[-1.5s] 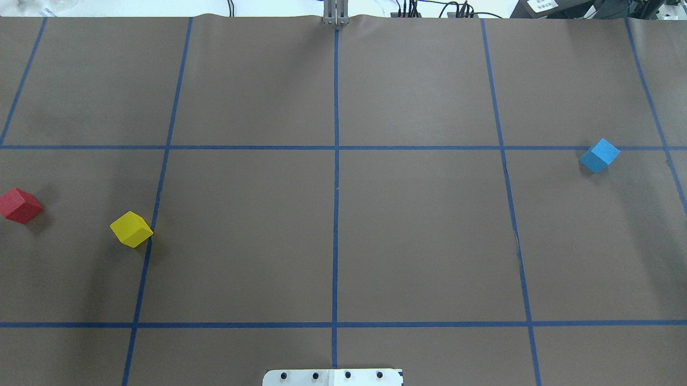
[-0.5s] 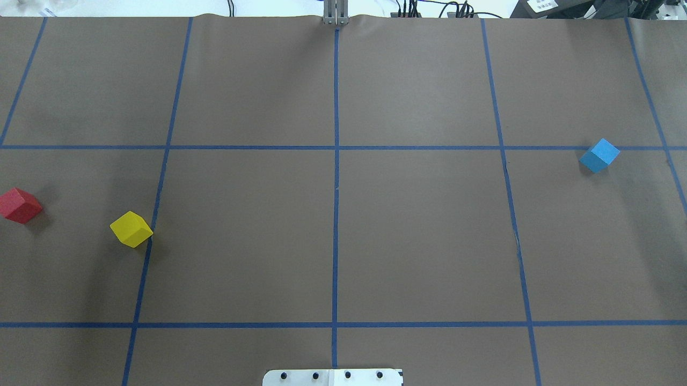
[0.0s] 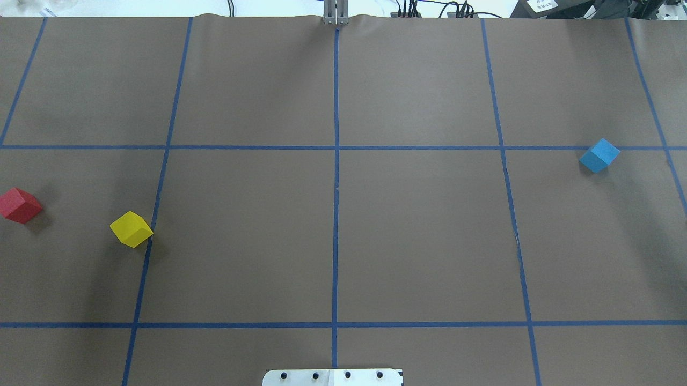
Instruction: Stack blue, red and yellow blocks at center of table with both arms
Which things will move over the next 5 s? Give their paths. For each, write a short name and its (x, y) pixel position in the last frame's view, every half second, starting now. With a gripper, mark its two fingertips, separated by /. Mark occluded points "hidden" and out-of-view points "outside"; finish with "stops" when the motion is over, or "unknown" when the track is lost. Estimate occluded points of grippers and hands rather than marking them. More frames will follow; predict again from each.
blue block: (600, 155) (600, 155) (600, 155) (600, 155) (600, 155) (600, 155) (600, 155) (600, 155) (602, 153) (623, 132) (570, 81)
robot's right gripper: outside (664, 128)/outside (606, 140)/(636, 127) (587, 145)/(614, 127) (581, 143)/(605, 123) (582, 152)/(605, 133) (579, 162)/(602, 144) (586, 167)/(608, 149) (595, 162)/(611, 150) (618, 135)/(633, 126) (569, 82)/(589, 75)

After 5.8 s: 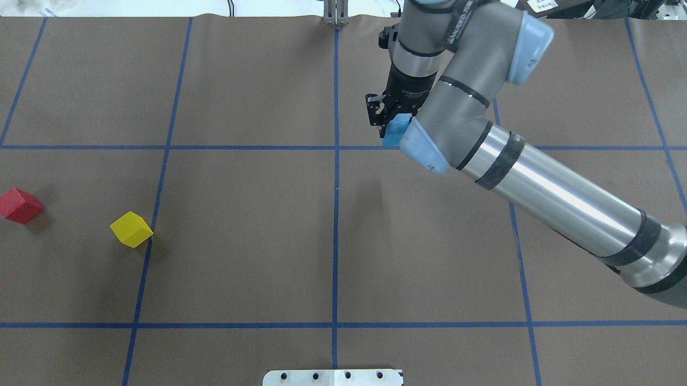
blue block: (397, 131) (355, 149) (340, 163) (338, 168) stops
robot's left gripper: outside outside outside outside outside outside outside outside/(23, 174) outside/(22, 188) (4, 182)/(29, 201) (12, 189)/(37, 207)
robot's right gripper: (383, 134)/(407, 133) (342, 153)/(365, 153) (327, 166)/(349, 166) (323, 173)/(345, 173) (322, 168)/(356, 168) (337, 137)/(377, 139) (426, 102)/(466, 99) (499, 91)/(538, 84) (513, 90)/(551, 83) (515, 91)/(554, 84) (517, 94)/(556, 87)

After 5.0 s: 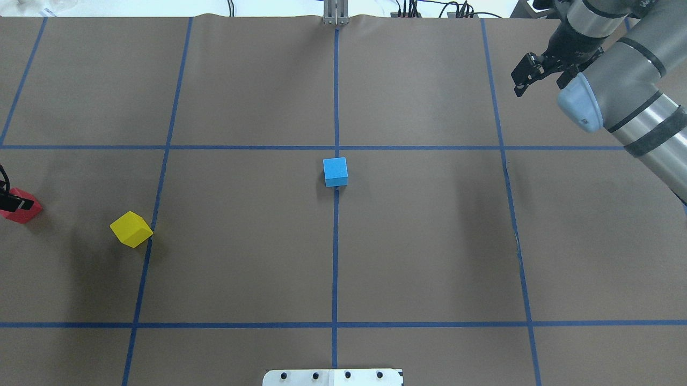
red block: (19, 205) (20, 205) (22, 205) (22, 204) (29, 196) (56, 171) (82, 146) (125, 131) (206, 138) (287, 146) (325, 150)
robot's left gripper: (12, 188)/(37, 207) (11, 193)/(36, 210) (9, 197)/(35, 214) (8, 201)/(32, 217) (17, 204)/(31, 214) (27, 196)/(41, 205) (48, 162)/(69, 169) (146, 140)/(174, 143) (260, 153)/(288, 153) (301, 155)/(327, 154) (319, 157)/(344, 155)
robot's right gripper: (517, 94)/(556, 87) (516, 95)/(555, 88) (514, 96)/(553, 89) (515, 96)/(554, 89) (515, 97)/(554, 90) (516, 96)/(555, 89) (524, 94)/(563, 87) (556, 91)/(596, 84) (627, 89)/(666, 79) outside outside

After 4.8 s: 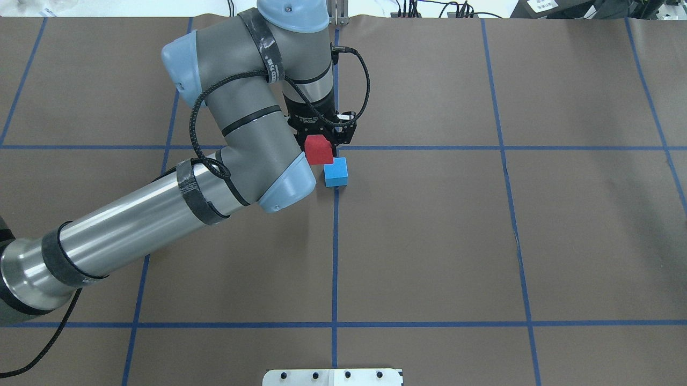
red block: (319, 149) (334, 153) (339, 155) (338, 158) stops
robot's left gripper: (314, 156)/(339, 154) (325, 157)/(350, 155) (330, 162)/(354, 160) (330, 167)/(353, 165) (327, 169)/(351, 167) (327, 168)/(350, 166) (324, 167)/(352, 165) (318, 161)/(359, 158) (279, 137)/(324, 138) (159, 163)/(201, 178) (134, 181)/(167, 201)

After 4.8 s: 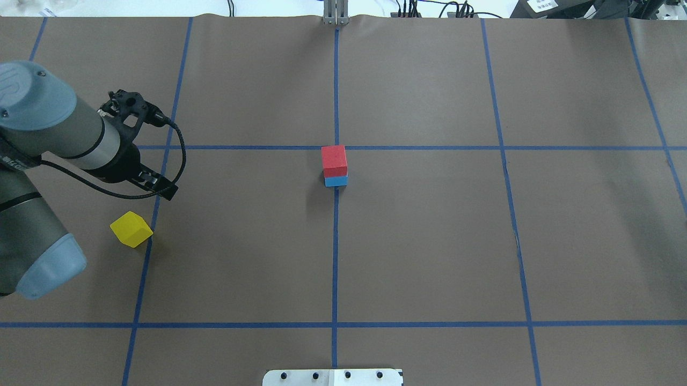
yellow block: (131, 228) (131, 228) (131, 228) (131, 228) (131, 228) (131, 228) (130, 228) (165, 211) (208, 191) (262, 166) (319, 141)
robot's left gripper: (138, 177)/(174, 196) (131, 185)/(162, 206) (130, 197)/(161, 217) (134, 207)/(164, 227) (129, 209)/(160, 230) (121, 215)/(151, 235) (123, 221)/(147, 235) (129, 223)/(149, 232) (155, 205)/(180, 214) (252, 165)/(281, 166) (308, 142)/(335, 140)

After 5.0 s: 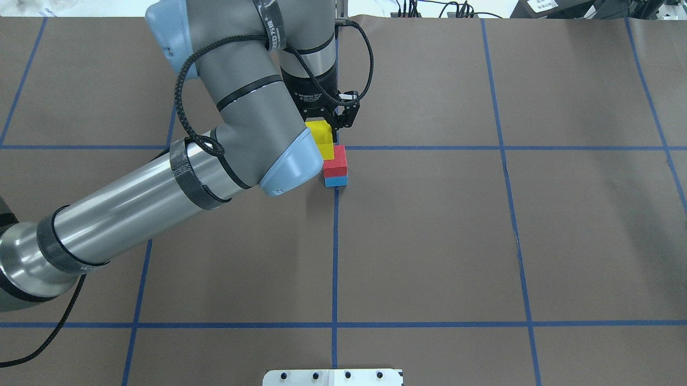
yellow block: (318, 140) (328, 145) (337, 149) (335, 148) (334, 147) (333, 147) stops
robot's left gripper: (306, 142)/(334, 140) (320, 151)/(346, 149) (327, 152)/(353, 149) (325, 150)/(351, 148) (324, 150)/(349, 148) (324, 149)/(349, 148) (323, 150)/(348, 149) (323, 151)/(347, 150) (323, 152)/(347, 152) (318, 153)/(351, 152) (314, 145)/(358, 144)

